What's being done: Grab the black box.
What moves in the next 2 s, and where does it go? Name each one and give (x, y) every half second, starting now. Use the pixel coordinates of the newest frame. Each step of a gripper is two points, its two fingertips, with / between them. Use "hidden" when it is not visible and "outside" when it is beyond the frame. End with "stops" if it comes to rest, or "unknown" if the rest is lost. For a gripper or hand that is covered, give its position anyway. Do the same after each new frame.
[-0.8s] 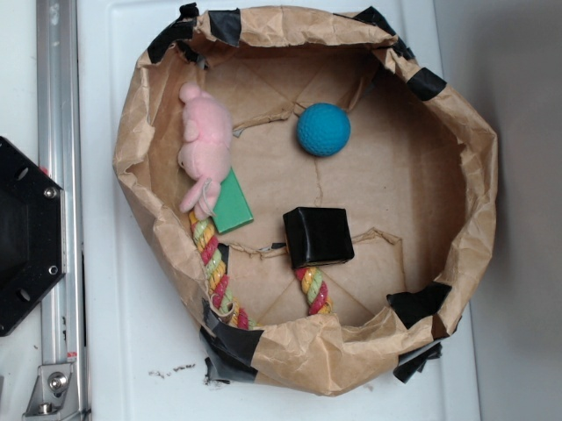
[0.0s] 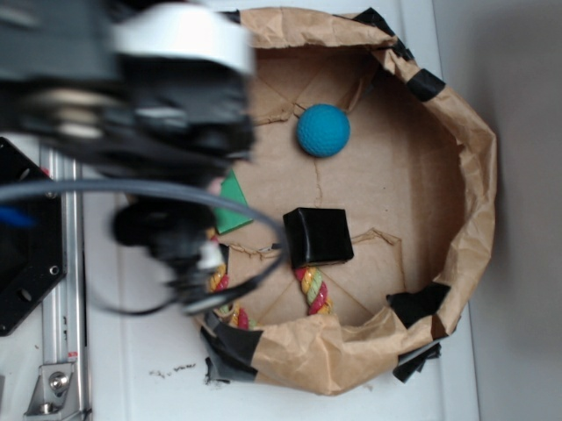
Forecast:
black box: (319, 237) (319, 237) (319, 237) (305, 248) (299, 246)
robot gripper: (209, 162)/(204, 239) (314, 136)/(333, 203) (320, 184)/(336, 243) (307, 220)/(314, 266) (305, 226)/(310, 266)

